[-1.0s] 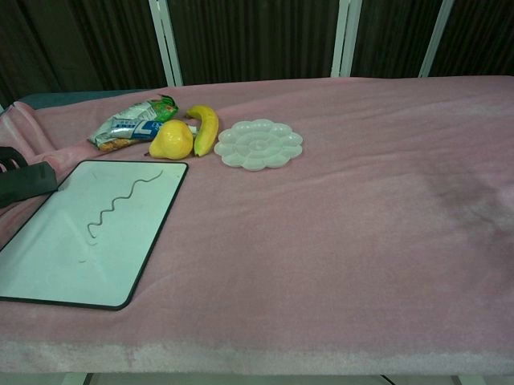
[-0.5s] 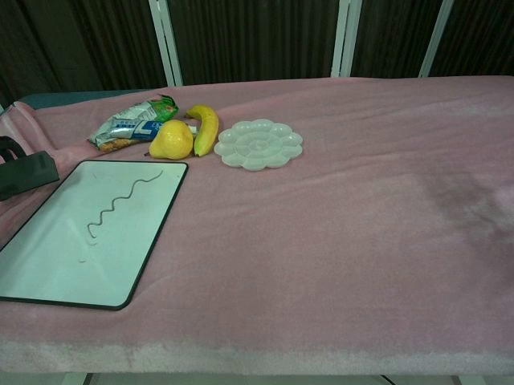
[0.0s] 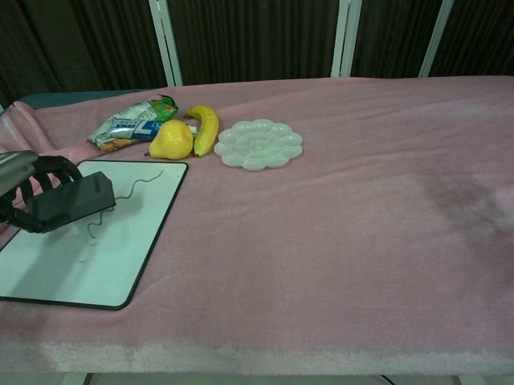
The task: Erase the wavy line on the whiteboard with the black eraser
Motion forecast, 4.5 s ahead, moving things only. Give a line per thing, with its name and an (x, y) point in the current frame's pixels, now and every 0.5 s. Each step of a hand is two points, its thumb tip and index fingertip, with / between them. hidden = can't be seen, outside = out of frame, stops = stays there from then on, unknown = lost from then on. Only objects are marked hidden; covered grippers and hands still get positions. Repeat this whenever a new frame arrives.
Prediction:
black eraser: (71, 202) (92, 210) (103, 200) (115, 182) (142, 175) (131, 152) (43, 142) (5, 171) (2, 187) (2, 187)
five-fingered robot hand: (39, 227)/(80, 179) (65, 232)/(101, 189) (80, 218)/(110, 180) (98, 197)/(120, 162) (128, 188)/(147, 156) (118, 165)/(134, 134) (18, 156)/(49, 122) (0, 182)/(5, 144) (0, 197)/(3, 146) outside

